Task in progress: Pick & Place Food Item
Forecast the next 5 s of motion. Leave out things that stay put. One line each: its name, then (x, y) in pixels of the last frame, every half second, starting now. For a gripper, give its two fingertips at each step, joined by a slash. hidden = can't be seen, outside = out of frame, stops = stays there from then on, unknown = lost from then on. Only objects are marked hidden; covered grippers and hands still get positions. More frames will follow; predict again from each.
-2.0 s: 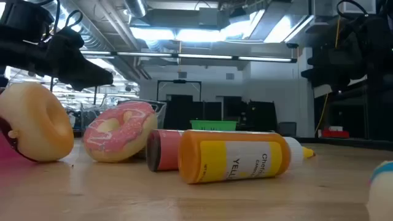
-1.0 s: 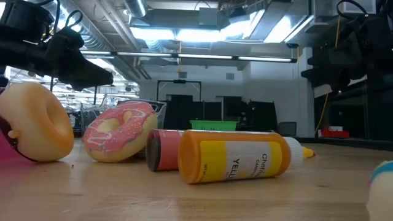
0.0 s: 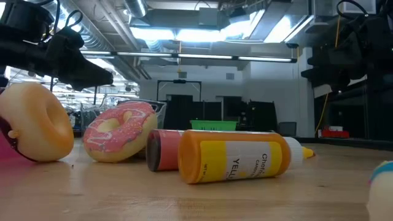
robot's left gripper: (112, 83)/(111, 77) (113, 83)/(113, 78) (115, 74)/(113, 70) (116, 68)/(115, 63) (116, 51)/(111, 44) (116, 55)/(108, 48) (118, 67)/(105, 56) (138, 72)/(121, 58) (140, 95)/(118, 79) (152, 105)/(134, 97) (152, 94)/(134, 85)
robot's right gripper: (307, 59)/(302, 71) (301, 56)/(302, 70) (300, 57)/(303, 72) (300, 49)/(302, 63) (302, 32)/(302, 48) (305, 20)/(304, 36) (306, 19)/(305, 34) (304, 23)/(303, 39) (306, 19)/(303, 36) stops

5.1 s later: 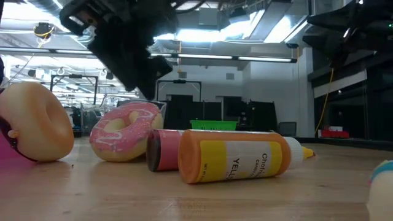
pink frosted donut: (127, 132) (125, 133) (125, 134) (173, 95) (210, 65) (220, 59) (217, 94) (211, 110) (209, 119) hidden hidden
robot's left gripper: (149, 101)/(132, 92) (146, 122)/(128, 113) (137, 118)/(130, 114) (170, 79)/(170, 79) (229, 24)/(229, 24) (216, 48)/(216, 48) (209, 89)/(209, 89) (203, 104)/(203, 103) (202, 115)/(202, 115) (203, 119)/(204, 114) (214, 87)/(214, 82)

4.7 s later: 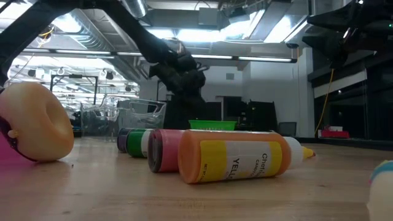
robot's left gripper: (205, 114)/(207, 109) (218, 46)/(216, 40) (168, 4)/outside (193, 12)/(191, 0) (196, 6)/outside (151, 17)/(153, 11) (132, 31)/(133, 24) (134, 26)/(134, 18) (134, 26)/(134, 17) (132, 25)/(131, 15) (132, 25)/(131, 15)
robot's right gripper: (307, 17)/(302, 36) (307, 17)/(302, 36) (307, 17)/(303, 34) outside/(294, 17) outside/(246, 13) outside/(244, 27) outside/(288, 23) outside/(338, 56) outside/(331, 76) outside/(374, 142) outside/(359, 183)

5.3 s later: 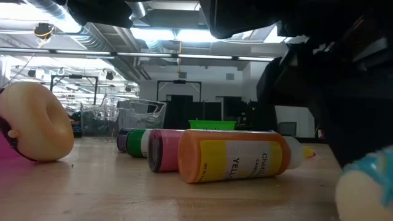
blue frosted donut: (377, 189) (352, 132) (263, 2) (218, 53) (207, 99) (209, 119) (210, 121) (211, 121) hidden hidden hidden
robot's left gripper: (132, 25)/(131, 15) (132, 25)/(131, 15) (134, 25)/(134, 17) (139, 20)/(140, 11) (144, 25)/(144, 18) (145, 29)/(145, 23) (145, 29)/(145, 23) (145, 29)/(145, 23) (145, 29)/(145, 23) (145, 28)/(145, 23) (122, 67)/(112, 65)
robot's right gripper: outside/(358, 180) (363, 117)/(360, 118) (247, 8)/(247, 8) (213, 58)/(213, 58) (210, 100)/(210, 100) (211, 118)/(211, 118) (215, 119)/(215, 119) (214, 119)/(214, 119) (211, 118)/(216, 120) (207, 112)/(215, 114) (205, 62)/(212, 67)

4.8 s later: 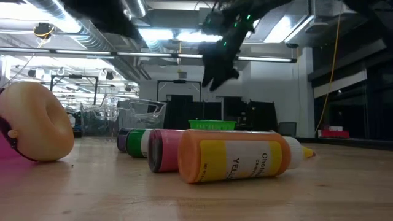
chocolate frosted donut: (34, 122) (34, 122) (34, 122) (34, 122) (34, 123) (62, 129) (90, 135) (96, 137) (96, 138) (97, 140) (103, 138)
robot's left gripper: (142, 43)/(136, 38) (88, 43)/(74, 34) (34, 78)/(14, 71) (29, 74)/(22, 72) (19, 90)/(15, 89) (67, 92)/(65, 92) (145, 59)/(143, 57) (141, 72)/(128, 67) (110, 114)/(93, 117) (103, 115)/(88, 117) (103, 150)/(90, 161)
robot's right gripper: (204, 82)/(211, 86) (205, 53)/(211, 59) (203, 54)/(209, 59) (202, 52)/(208, 58) (201, 52)/(207, 58) (201, 52)/(207, 58) (202, 52)/(207, 58) (202, 52)/(207, 58) (201, 49)/(206, 56) stops

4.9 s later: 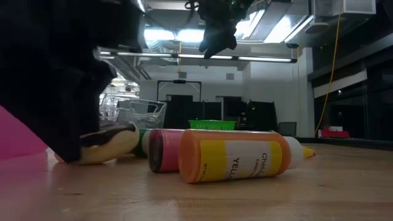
chocolate frosted donut: (97, 143) (127, 116) (158, 89) (189, 83) (202, 89) (206, 95) (208, 106) (209, 112) (210, 114) stops
robot's left gripper: (98, 149)/(83, 160) (94, 136)/(93, 137) (152, 77)/(152, 77) (199, 82)/(199, 83) (203, 89)/(202, 89) (204, 91)/(204, 92) (210, 107)/(209, 108) (206, 112)/(206, 112) (208, 115)/(207, 116) (210, 114)/(206, 117) (211, 105)/(207, 110)
robot's right gripper: (201, 49)/(205, 55) (201, 49)/(206, 56) (208, 31)/(212, 39) (230, 7)/(235, 15) (236, 7)/(241, 16) stops

